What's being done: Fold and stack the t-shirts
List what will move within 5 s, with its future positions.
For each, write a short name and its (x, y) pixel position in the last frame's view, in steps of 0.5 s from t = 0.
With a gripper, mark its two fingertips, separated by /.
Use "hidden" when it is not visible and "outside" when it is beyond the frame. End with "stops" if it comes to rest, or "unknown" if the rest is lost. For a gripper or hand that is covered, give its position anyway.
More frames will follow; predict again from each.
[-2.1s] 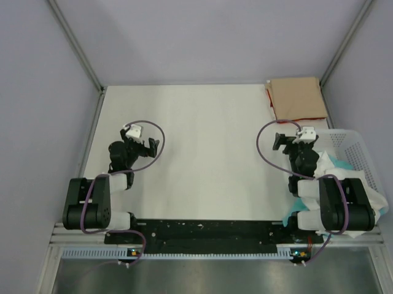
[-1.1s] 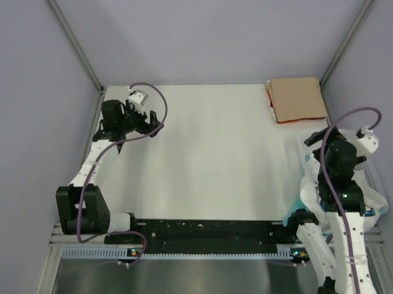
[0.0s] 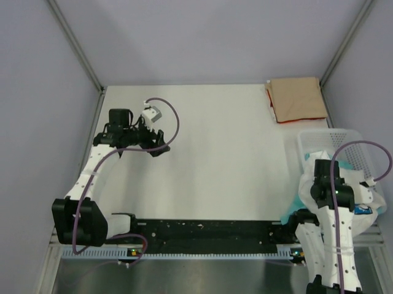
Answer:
white t-shirt with blue flower print: (341, 193) (329, 169) (277, 127) (195, 154) (168, 184) (170, 184) (178, 183) (185, 182) (190, 177) (195, 160) (192, 141)
robot's left gripper: (159, 138)/(170, 148) (158, 135)/(169, 146) (143, 120)/(158, 130) (112, 119)/(131, 124) (117, 147)/(134, 154) (111, 176)/(127, 186) (120, 186)/(133, 201) (134, 187)/(142, 203) (147, 193)/(147, 193) (137, 135)/(137, 135) (72, 120)/(72, 120)
robot's right gripper: (326, 193)/(326, 194) (356, 126)/(357, 126) (286, 56)/(286, 56) (202, 119)/(210, 112) (207, 168)/(220, 157) (197, 215)/(198, 214) (226, 159)/(226, 159) (231, 143)/(232, 143) (236, 141)/(236, 140) (250, 117)/(250, 116) (291, 111)/(291, 110)

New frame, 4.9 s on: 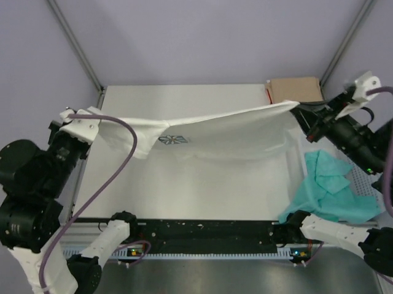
white t-shirt with blue flower print: (196, 133) (178, 163) (198, 156) (201, 132) (201, 132) (201, 132) (201, 132) (201, 132) (201, 132) (201, 131) (201, 123)
robot's left gripper: (86, 116)/(86, 116) (43, 110)/(43, 110) (124, 77)/(124, 77) (144, 88)/(144, 88) (131, 70)/(146, 80) (152, 149)/(157, 161) (169, 189)/(169, 202) (170, 184)/(171, 192) (162, 176)/(162, 176) (144, 157)/(144, 157) (141, 117)/(141, 117)
robot's right gripper: (288, 102)/(289, 101) (288, 109)/(288, 109) (247, 85)/(248, 85) (241, 87)/(245, 85) (248, 85)/(266, 79) (264, 143)/(281, 143) (263, 153)/(279, 156) (266, 157)/(279, 161) (274, 159)/(275, 160) (275, 159)/(275, 159) (268, 135)/(269, 135)

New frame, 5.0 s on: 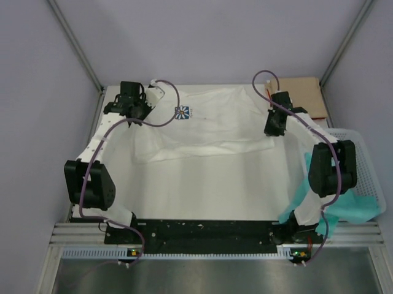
white t-shirt with blue flower print: (201, 123) (201, 122) (201, 121) (201, 119) (201, 119) (201, 120) (201, 122) (201, 146) (198, 153) stops
robot's left gripper: (141, 117)/(141, 117) (149, 112)/(149, 112) (151, 105)/(151, 105) (144, 96)/(150, 100) (145, 125)/(151, 133) (147, 146)/(150, 152) (146, 152)/(146, 152) (138, 175)/(138, 175) (135, 174)/(140, 182) (138, 120)/(147, 124) (134, 119)/(144, 119)
robot's right gripper: (268, 135)/(269, 135) (270, 134)/(270, 134) (270, 134)/(270, 134) (266, 123)/(278, 125) (270, 141)/(285, 145) (266, 143)/(278, 147) (273, 148)/(273, 148) (273, 180)/(273, 180) (266, 173)/(276, 179) (235, 121)/(246, 120) (233, 125)/(240, 124)

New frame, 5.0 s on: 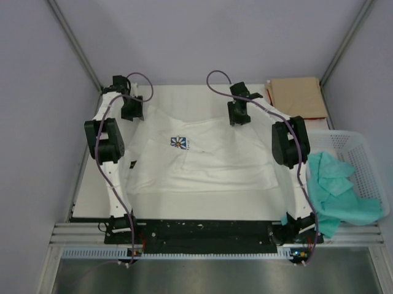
white t-shirt with blue flower print: (197, 154) (197, 154) (197, 154) (197, 154) (197, 155) (199, 160) (200, 166) stops
robot's left gripper: (133, 120)/(143, 119) (137, 121)/(146, 119) (142, 116)/(144, 116) (142, 114)/(142, 114) (142, 105)/(142, 105) (141, 138)/(141, 138) (142, 177)/(142, 177) (143, 176)/(143, 176) (144, 175)/(144, 175) (145, 170)/(145, 170) (146, 169)/(146, 169)
robot's right gripper: (233, 125)/(241, 124) (231, 124)/(239, 123) (235, 124)/(237, 124) (238, 126)/(240, 125) (242, 123)/(242, 123) (251, 131)/(251, 131) (264, 149)/(264, 149) (265, 144)/(266, 142) (234, 149)/(244, 134) (168, 186)/(171, 177) (160, 176)/(162, 172)

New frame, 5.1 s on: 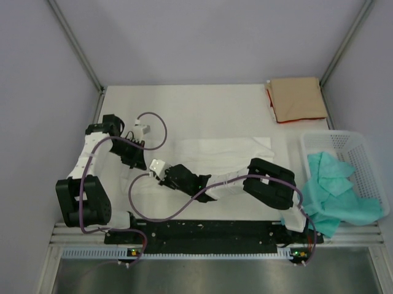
robot's left gripper: (146, 169)/(146, 169) (142, 175)/(142, 175) (132, 178)/(141, 183) (133, 164)/(141, 167) (134, 155)/(141, 156) (136, 152)/(136, 152) (133, 138)/(133, 138) (126, 141)/(135, 143) (161, 160)/(167, 166) (167, 178)/(169, 186) (140, 166)/(147, 175)
robot's right gripper: (163, 174)/(164, 172) (163, 178)/(163, 177) (172, 199)/(170, 190) (216, 146)/(222, 141) (257, 145)/(265, 145) (258, 147)/(266, 147) (258, 147)/(267, 147) (265, 142)/(272, 142) (260, 149)/(261, 150) (268, 153)/(269, 153) (262, 128)/(268, 127)

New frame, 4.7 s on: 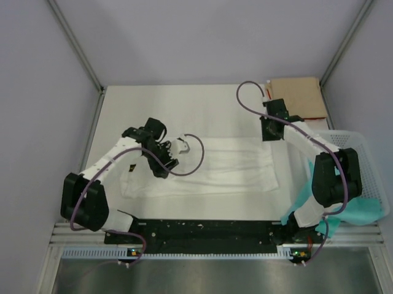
white t-shirt with blue flower print: (199, 165) (199, 165) (194, 159) (186, 154) (179, 150) (179, 149) (179, 149) (179, 149) (177, 146) (172, 137) (169, 134)
robot's left gripper: (163, 168)/(166, 177) (130, 175)/(137, 181) (124, 156)/(133, 160) (122, 107)/(132, 114) (140, 105)/(152, 116) (191, 180)/(189, 197) (197, 202)/(190, 217) (195, 210)/(189, 220) (192, 207)/(192, 207) (179, 165)/(179, 165) (154, 153)/(154, 153)
robot's right gripper: (264, 139)/(269, 138) (259, 136)/(264, 135) (261, 148)/(265, 147) (234, 178)/(238, 177) (231, 166)/(236, 164) (237, 143)/(241, 124) (248, 187)/(242, 170) (242, 184)/(237, 174) (239, 180)/(239, 180) (212, 140)/(212, 140) (198, 128)/(199, 128)

